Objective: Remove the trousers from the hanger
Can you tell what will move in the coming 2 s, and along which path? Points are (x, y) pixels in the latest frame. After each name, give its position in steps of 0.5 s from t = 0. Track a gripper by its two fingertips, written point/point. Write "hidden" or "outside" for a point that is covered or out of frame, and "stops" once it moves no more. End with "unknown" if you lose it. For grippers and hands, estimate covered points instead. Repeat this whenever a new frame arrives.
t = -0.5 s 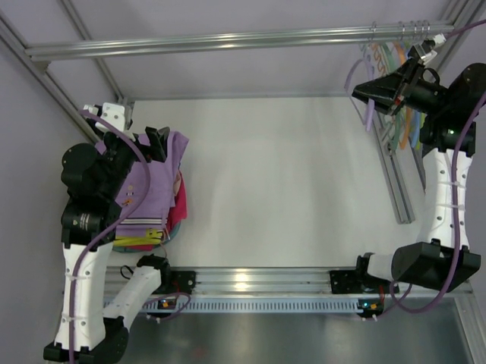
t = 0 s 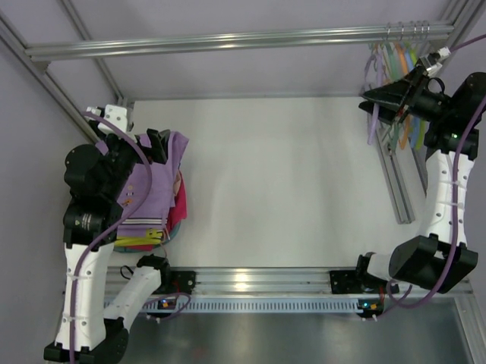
robot's left gripper: (133, 122)/(168, 131) (133, 126)/(168, 134) (124, 133)/(159, 137) (129, 163)/(162, 169) (124, 177)/(157, 183)
robot's right gripper: (364, 93)/(360, 103) (378, 99)/(379, 118) (378, 115)/(396, 125) (334, 164)/(358, 158) (325, 184)/(347, 169)

